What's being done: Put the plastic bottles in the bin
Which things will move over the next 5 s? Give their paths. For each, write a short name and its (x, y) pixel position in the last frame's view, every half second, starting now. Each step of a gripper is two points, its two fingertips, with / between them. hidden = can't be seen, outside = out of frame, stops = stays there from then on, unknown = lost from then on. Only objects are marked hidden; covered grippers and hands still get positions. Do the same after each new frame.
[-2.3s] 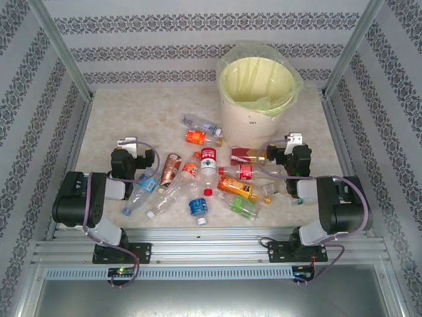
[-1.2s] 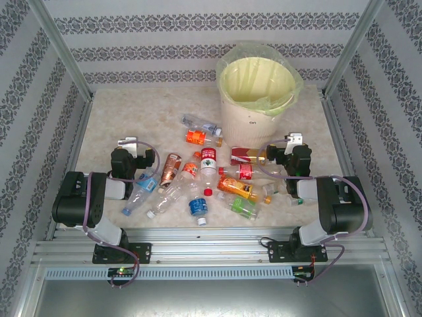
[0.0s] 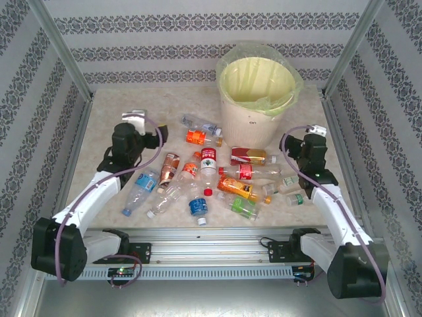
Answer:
clear bottle with dark green label: (305, 197) (305, 197) (305, 197) (305, 197) (305, 197) (307, 197) (318, 180) (307, 139) (290, 93) (273, 72) (260, 80)
robot's left gripper: (138, 123)/(162, 124) (190, 119)/(209, 128) (202, 138)/(214, 156) (213, 147)/(223, 170) (215, 148)/(224, 172) (216, 150)/(226, 173) (208, 141)/(222, 164) (187, 145)/(206, 161) (184, 150)/(204, 161) (185, 153)/(204, 164) (184, 154)/(203, 164)
robot's right gripper: (288, 136)/(311, 144) (297, 153)/(319, 167) (311, 169)/(329, 188) (308, 180)/(321, 199) (312, 184)/(321, 201) (313, 187)/(319, 199) (328, 167)/(335, 179) (323, 125)/(332, 135) (296, 75)/(309, 81) (265, 53)/(279, 57) (253, 65)/(267, 67)

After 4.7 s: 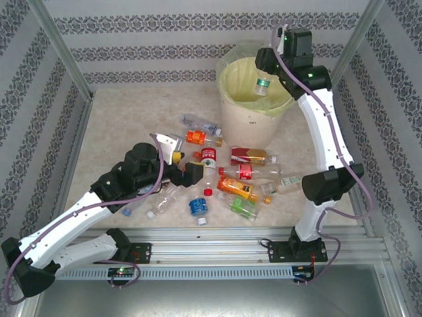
clear bottle with dark green label: (266, 71) (255, 86) (253, 98) hidden hidden hidden hidden hidden hidden hidden hidden
robot's left gripper: (185, 154)/(204, 164) (183, 154)/(202, 163) (183, 154)/(202, 163) (177, 154)/(198, 160) (171, 155)/(193, 158) (167, 157)/(190, 161) (175, 163)/(195, 172) (184, 165)/(201, 177) (191, 168)/(206, 180) (197, 167)/(212, 179) (194, 162)/(210, 175)
robot's right gripper: (261, 55)/(275, 58) (248, 72)/(261, 74) (242, 91)/(254, 93) (242, 102)/(256, 104) (239, 97)/(260, 100) (249, 76)/(271, 80) (266, 89)/(290, 93) (287, 149)/(309, 160) (287, 171)/(303, 188) (286, 172)/(297, 192) (285, 172)/(294, 191)

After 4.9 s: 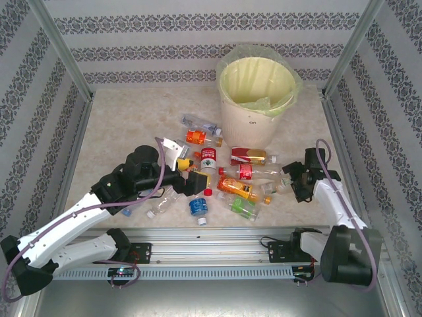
clear bottle with white label: (286, 184) (284, 184) (285, 180) (291, 166) (294, 138) (290, 107) (279, 87) (268, 83) (261, 81) hidden hidden
robot's left gripper: (194, 162)/(210, 175) (192, 163)/(209, 176) (186, 161)/(205, 172) (180, 156)/(201, 165) (180, 154)/(199, 166) (184, 156)/(202, 170) (186, 157)/(204, 171) (183, 154)/(203, 165) stops
robot's right gripper: (286, 172)/(295, 191) (284, 174)/(292, 191) (286, 172)/(293, 184) (293, 150)/(302, 161) (287, 131)/(299, 139) (289, 98)/(303, 104) (278, 64)/(292, 69) (265, 57)/(278, 62) (251, 74)/(264, 78) (243, 89)/(256, 92) (239, 89)/(259, 93)

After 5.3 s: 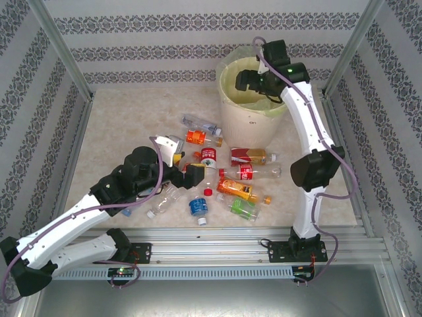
bottle with lime green label: (239, 205) (239, 205) (239, 205) (239, 205) (239, 205) (239, 207) (239, 209) (239, 210) (236, 204) (229, 161) (230, 110)
robot's left gripper: (185, 153)/(205, 165) (184, 156)/(203, 171) (185, 168)/(202, 185) (185, 176)/(201, 193) (185, 178)/(200, 194) (185, 179)/(201, 195) (185, 180)/(201, 195) (185, 179)/(201, 195) (187, 175)/(203, 190) (188, 161)/(204, 175) (189, 136)/(206, 150)
robot's right gripper: (240, 84)/(261, 88) (250, 89)/(271, 89) (243, 168)/(259, 164) (240, 199)/(256, 194) (236, 205)/(254, 199) (235, 211)/(252, 203) (233, 216)/(250, 207) (231, 217)/(246, 208) (230, 209)/(241, 203) (222, 176)/(234, 172) (220, 117)/(233, 114)

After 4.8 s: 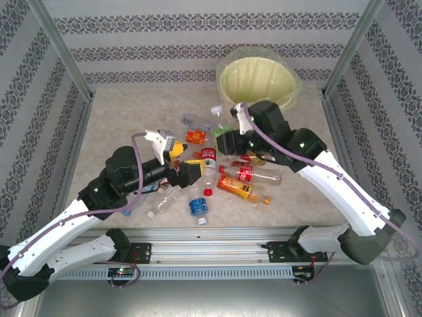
bottle with lime green label: (224, 132) (239, 77) (253, 67) hidden hidden hidden hidden hidden hidden hidden hidden
robot's left gripper: (188, 146)/(204, 160) (191, 121)/(210, 134) (191, 119)/(211, 132) (181, 131)/(203, 143) (179, 147)/(201, 157) (177, 152)/(200, 162) (171, 170)/(195, 174) (171, 197)/(195, 191) (185, 207)/(205, 201) (190, 211)/(208, 205) (192, 212)/(206, 208)
robot's right gripper: (218, 141)/(230, 137) (233, 86)/(246, 85) (246, 70)/(259, 72) (244, 90)/(256, 92) (239, 97)/(255, 100) (242, 88)/(261, 92) (244, 98)/(265, 99) (237, 155)/(256, 151) (234, 169)/(253, 167) (237, 168)/(256, 166) (238, 169)/(256, 169)

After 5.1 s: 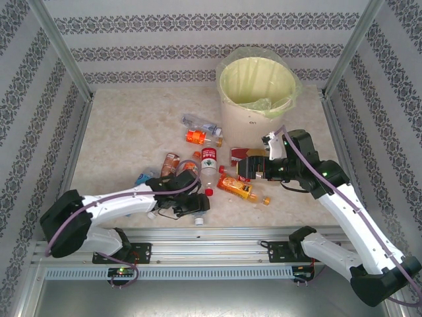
blue-label bottle with white cap: (198, 203) (209, 193) (220, 183) (231, 167) (242, 147) (252, 113) (259, 80) (251, 84) (246, 96) hidden hidden
robot's left gripper: (194, 210)/(208, 207) (208, 193)/(220, 194) (220, 186)/(229, 188) (220, 184)/(232, 187) (225, 163)/(238, 169) (211, 136)/(229, 150) (186, 131)/(209, 149) (172, 140)/(195, 157) (166, 156)/(190, 171) (162, 172)/(185, 185) (159, 188)/(183, 197)
robot's right gripper: (237, 168)/(254, 169) (221, 165)/(235, 170) (214, 166)/(227, 170) (217, 166)/(226, 169) (236, 140)/(244, 142) (249, 95)/(260, 97) (257, 61)/(270, 63) (245, 73)/(258, 76) (236, 87)/(254, 91) (240, 80)/(259, 83) (239, 108)/(259, 107)

